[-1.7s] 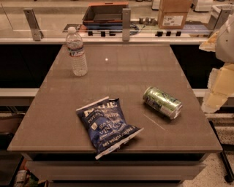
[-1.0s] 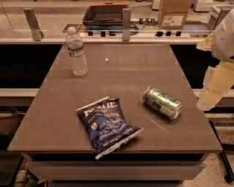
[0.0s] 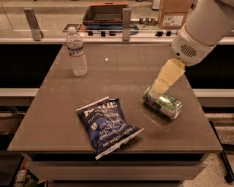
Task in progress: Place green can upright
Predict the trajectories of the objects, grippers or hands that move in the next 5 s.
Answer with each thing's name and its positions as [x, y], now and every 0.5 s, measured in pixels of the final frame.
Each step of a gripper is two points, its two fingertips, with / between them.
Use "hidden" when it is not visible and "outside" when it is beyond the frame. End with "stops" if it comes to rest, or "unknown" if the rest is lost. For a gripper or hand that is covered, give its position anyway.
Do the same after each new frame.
green soda can: [163, 103] [163, 103] [163, 103] [163, 103] [163, 103] [163, 103] [163, 103] [163, 103] [162, 104] [169, 100] [179, 94]
robot gripper: [154, 95]/[174, 52] [146, 98]/[171, 59] [144, 101]/[169, 65] [143, 105]/[168, 69] [142, 108]/[166, 74] [146, 109]/[164, 84] [151, 110]/[162, 93] [152, 110]/[162, 96] [152, 110]/[162, 97] [157, 106]/[166, 92] [167, 98]/[175, 85]

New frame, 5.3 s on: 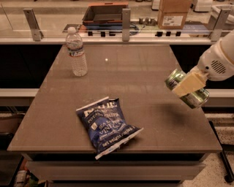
green soda can: [187, 89] [193, 78] [191, 70] [186, 66] [177, 68] [168, 69] [161, 73] [155, 80] [150, 85] [150, 92] [151, 93]
robot gripper: [175, 92]/[181, 79] [182, 83]/[186, 70] [181, 76]/[185, 64] [176, 73]/[181, 61] [168, 74]/[173, 63] [160, 76]/[165, 64] [153, 79]/[158, 68] [148, 84]/[152, 74] [143, 89]/[148, 79] [143, 94]/[148, 85] [144, 97]/[149, 87]

